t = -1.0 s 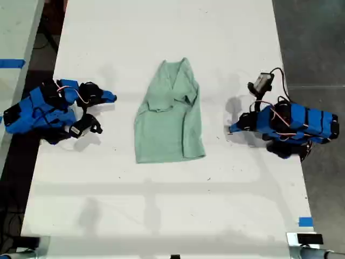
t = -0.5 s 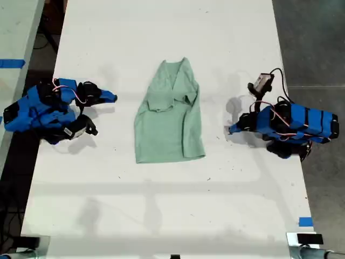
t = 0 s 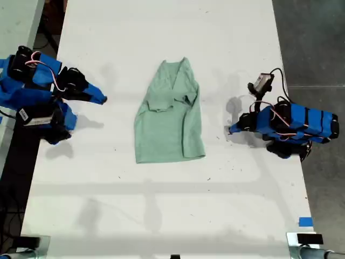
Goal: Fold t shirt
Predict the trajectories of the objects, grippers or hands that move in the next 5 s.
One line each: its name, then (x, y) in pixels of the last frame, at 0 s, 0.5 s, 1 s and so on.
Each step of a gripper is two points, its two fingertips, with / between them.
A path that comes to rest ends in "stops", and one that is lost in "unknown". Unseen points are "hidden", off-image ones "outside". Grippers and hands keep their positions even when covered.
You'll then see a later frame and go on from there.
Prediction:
robot's left gripper: (111, 106)/(111, 106) (138, 128)/(138, 128) (138, 134)/(143, 134) (135, 139)/(140, 138) (131, 138)/(132, 138) (141, 133)/(142, 133) (160, 128)/(160, 128) (171, 130)/(173, 131) (169, 130)/(174, 130) (147, 107)/(147, 107) (113, 103)/(113, 103)

